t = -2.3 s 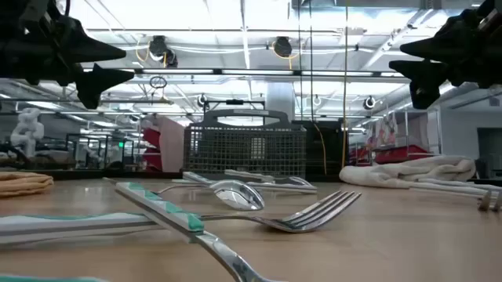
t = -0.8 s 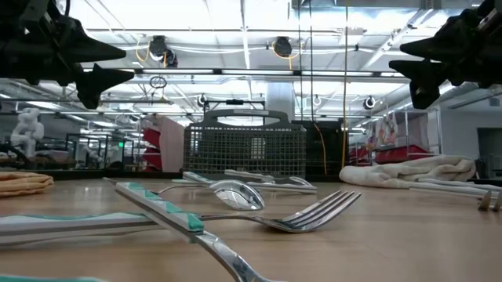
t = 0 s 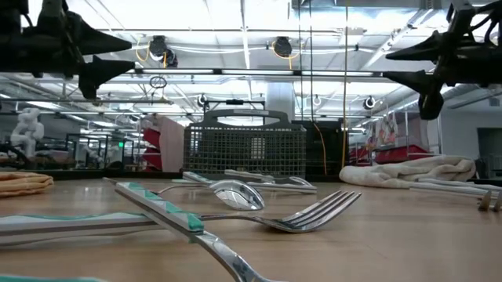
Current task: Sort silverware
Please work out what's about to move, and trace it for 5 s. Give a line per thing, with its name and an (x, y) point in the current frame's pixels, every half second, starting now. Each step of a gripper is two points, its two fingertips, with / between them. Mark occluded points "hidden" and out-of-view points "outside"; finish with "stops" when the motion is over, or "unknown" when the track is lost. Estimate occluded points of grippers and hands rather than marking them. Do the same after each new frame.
robot's left gripper: (136, 66)/(132, 47) (136, 60)/(132, 41) (134, 21)/outside outside (182, 51)/(153, 40) (223, 83)/(216, 69) (239, 84)/(257, 61) (252, 120)/(278, 104) (241, 151)/(267, 145) (239, 164)/(264, 161) (237, 175)/(262, 174)
robot's right gripper: (385, 57)/(382, 72) (385, 58)/(382, 72) (389, 39)/(385, 54) (392, 27)/(389, 41) (389, 42)/(387, 55) (389, 43)/(387, 56) (389, 76)/(389, 87) (392, 89)/(392, 99) (393, 93)/(393, 103) (395, 99)/(396, 109) (395, 101)/(396, 110)

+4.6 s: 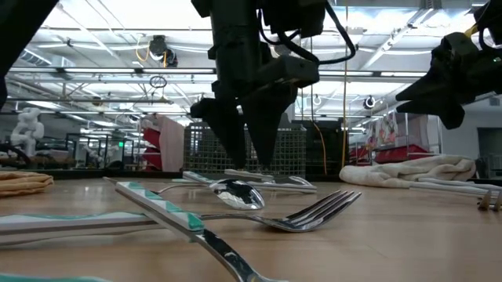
white-handled knife: (249, 186) (255, 185) (261, 184) (268, 130) (265, 66) (245, 40) (227, 69) (209, 99) (204, 96) (202, 115) (209, 139)
robot's left gripper: (239, 165)/(263, 162) (234, 182)/(258, 182) (233, 199)/(235, 200) (270, 135)/(273, 134) (254, 60)/(255, 61) (225, 40)/(225, 42) (197, 74)/(196, 75) (199, 90)/(198, 91) (200, 92)/(199, 92) (199, 110)/(197, 110) (204, 113)/(193, 116)
robot's right gripper: (395, 100)/(396, 109) (396, 103)/(397, 112) (396, 105)/(397, 114) (396, 105)/(397, 114) (396, 105)/(398, 115) (397, 113)/(399, 121) stops

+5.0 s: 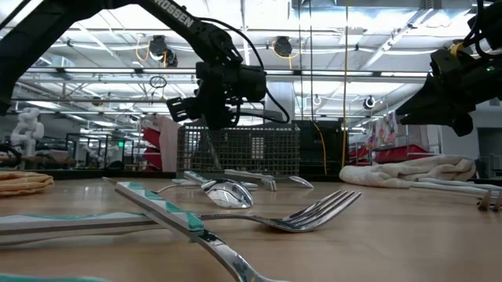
white-handled knife: (209, 139) (217, 146) stops
green-and-white-handled fork: (206, 237) (206, 237) (206, 237) (206, 237) (206, 237) (206, 237) (206, 237) (206, 237) (214, 230) (235, 212) (255, 187)
green-and-white-handled knife: (52, 279) (52, 279) (52, 279) (52, 279) (52, 279) (52, 279) (52, 279) (52, 279) (83, 273) (163, 257) (221, 237)
robot's left gripper: (204, 113)/(193, 116) (215, 85)/(206, 92) (225, 40)/(226, 36) outside (183, 22)/outside (182, 133)/(136, 123) (162, 142)/(102, 133) (174, 157)/(114, 153) (172, 205)/(115, 210) (149, 216)/(135, 217) (178, 181)/(170, 182)

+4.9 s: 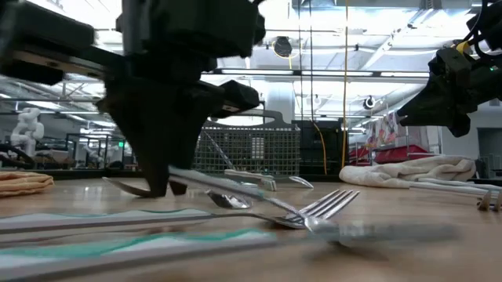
green-and-white-handled fork: (253, 198) (263, 145) (245, 141) hidden hidden hidden (248, 53) (250, 80) (253, 91) (256, 120) (258, 144)
green-and-white-handled fork: (179, 215) (169, 213) stops
green-and-white-handled knife: (226, 244) (202, 209) (203, 233) (218, 244) stops
robot's left gripper: (173, 190)/(164, 190) (201, 132)/(195, 133) (181, 123)/(178, 125) (203, 109)/(202, 111) (285, 41)/(288, 41) (286, 53)/(289, 52) (254, 77)/(257, 76) (253, 102)/(256, 101) (252, 108)/(254, 108) (253, 114)/(260, 113) (253, 110)/(261, 110)

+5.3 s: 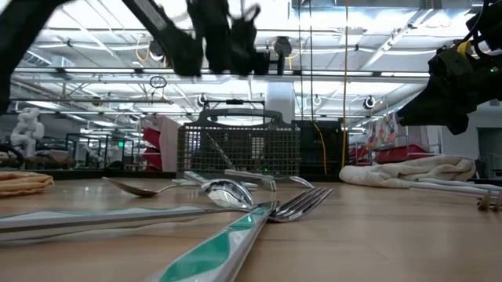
white-handled fork: (468, 186) (468, 186) (468, 186) (468, 186) (468, 186) (445, 153) (406, 96) (356, 73) (298, 73) (300, 56) (296, 42)
robot's left gripper: (258, 62)/(267, 62) (277, 10)/outside outside outside outside outside outside (187, 3)/outside (184, 14)/(187, 10) (176, 10)/(180, 8) (176, 5)/(181, 2)
robot's right gripper: (397, 116)/(399, 123) (406, 121)/(405, 131) (428, 134)/(427, 142) (454, 160)/(446, 162) (456, 191)/(447, 185) (458, 203)/(457, 202) (383, 111)/(383, 111) (333, 82)/(333, 82) (285, 94)/(285, 94) (271, 59)/(271, 59) (279, 28)/(279, 28)

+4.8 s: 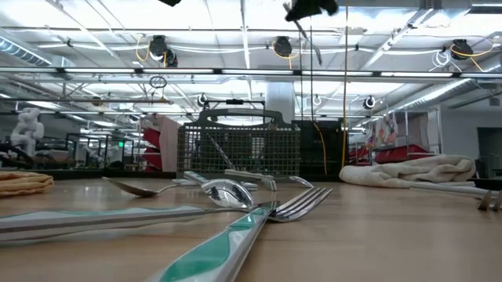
white-handled fork: (304, 34) (285, 53) (290, 25) (276, 1) hidden hidden hidden hidden hidden hidden hidden
robot's left gripper: (175, 6)/(180, 3) (176, 5)/(181, 2) outside outside outside outside outside outside outside outside outside
robot's right gripper: (284, 23)/(284, 23) (277, 34)/(277, 34) outside outside outside outside outside outside outside outside outside

